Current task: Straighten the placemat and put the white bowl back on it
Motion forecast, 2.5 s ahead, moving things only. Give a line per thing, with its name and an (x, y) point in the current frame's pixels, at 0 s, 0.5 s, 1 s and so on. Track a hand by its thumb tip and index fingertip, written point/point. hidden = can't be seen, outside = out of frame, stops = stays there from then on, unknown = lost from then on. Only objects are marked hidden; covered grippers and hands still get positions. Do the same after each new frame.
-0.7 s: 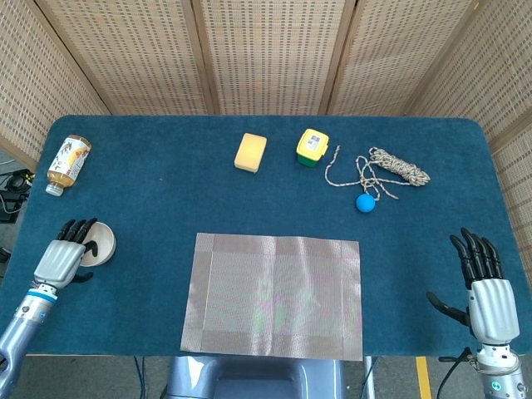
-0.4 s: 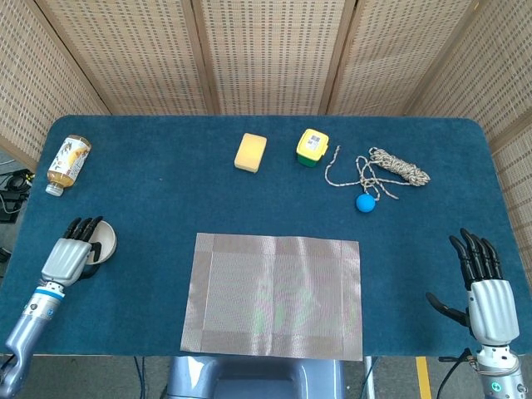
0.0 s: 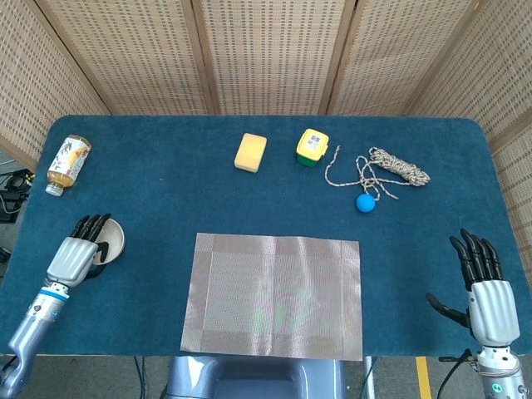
white bowl: (102, 241) (168, 246) (245, 277) (276, 287) stops
left robot hand: (106, 244)/(110, 214) (169, 249)/(181, 218) (247, 281)/(265, 253) (276, 293)/(294, 268) (234, 302)/(269, 263) (145, 288)/(158, 238)
right robot hand: (427, 294)/(451, 237) (430, 293)/(457, 236) (439, 291)/(469, 232) (440, 289)/(471, 231) (438, 291)/(466, 233) (429, 295)/(449, 237)

